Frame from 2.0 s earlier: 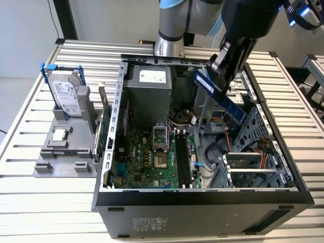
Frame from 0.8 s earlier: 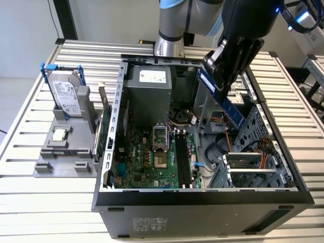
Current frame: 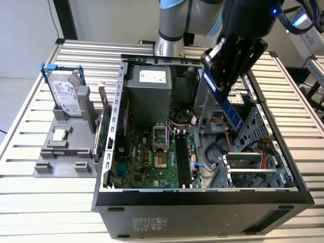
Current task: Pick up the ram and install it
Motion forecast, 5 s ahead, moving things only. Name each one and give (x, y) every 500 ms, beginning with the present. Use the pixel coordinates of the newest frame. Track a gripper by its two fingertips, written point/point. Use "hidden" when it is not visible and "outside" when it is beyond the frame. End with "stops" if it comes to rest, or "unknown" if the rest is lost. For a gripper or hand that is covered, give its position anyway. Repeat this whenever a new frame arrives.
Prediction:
blue RAM stick: (222, 100) (222, 100) (222, 101) (221, 102) (220, 102) (219, 102) (218, 101) (217, 102) (216, 103) (214, 104) (213, 105)
black robot gripper: (220, 102)/(224, 100) (220, 102)/(223, 101) (219, 103)/(223, 102) (219, 104)/(222, 102) (218, 104)/(221, 103) (216, 104)/(220, 103) (215, 103)/(219, 102) (214, 105)/(218, 104) (213, 106)/(217, 105) (212, 107)/(215, 106) (211, 108)/(214, 107)

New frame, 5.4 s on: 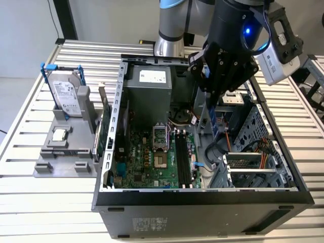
blue RAM stick: (212, 105) (210, 106) (210, 107) (210, 107) (209, 107) (209, 108) (208, 109) (208, 110) (208, 110) (208, 111) (207, 114)
black robot gripper: (210, 109)/(213, 108) (209, 110)/(212, 109) (208, 110)/(212, 110) (208, 111)/(211, 110) (207, 111)/(211, 111) (207, 112)/(210, 111) (206, 114)/(210, 113) (206, 114)/(209, 114) (206, 115)/(209, 114) (205, 115)/(209, 115) (204, 118)/(208, 118)

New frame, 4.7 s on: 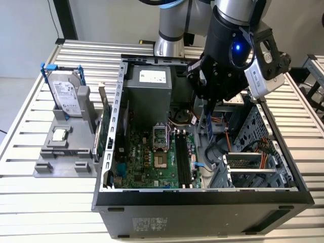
blue RAM stick: (208, 111) (206, 116) (205, 119) (204, 121) (204, 122) (203, 125) (202, 129) (202, 131) (201, 133) stops
black robot gripper: (205, 116)/(209, 115) (204, 120)/(207, 119) (203, 123)/(207, 123) (203, 125)/(206, 125) (202, 127)/(206, 126) (202, 130)/(205, 129) (201, 132)/(204, 132) (200, 134)/(204, 134) (199, 136)/(203, 136) stops

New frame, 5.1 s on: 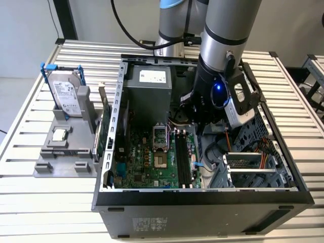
blue RAM stick: (198, 133) (198, 135) (198, 136) (197, 137) (196, 139) (196, 141) (195, 143) (193, 144) (192, 146) (191, 148) (191, 151)
black robot gripper: (196, 136)/(200, 135) (196, 137)/(200, 137) (196, 138)/(200, 138) (195, 140)/(199, 139) (195, 141)/(198, 141) (195, 142)/(198, 142) (194, 144)/(197, 144) (192, 146)/(196, 145) (191, 148)/(194, 147) (190, 150)/(194, 149) (190, 151)/(193, 151)

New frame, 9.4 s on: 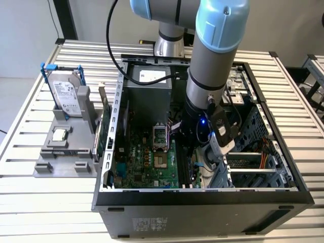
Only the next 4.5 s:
black robot gripper: (187, 157)/(190, 156) (187, 158)/(190, 157) (187, 158)/(190, 158) (187, 159)/(190, 159) (186, 160)/(190, 159) (185, 160)/(191, 159) (185, 158)/(192, 157) (185, 155)/(192, 154) (186, 152)/(193, 152) (186, 150)/(193, 149)

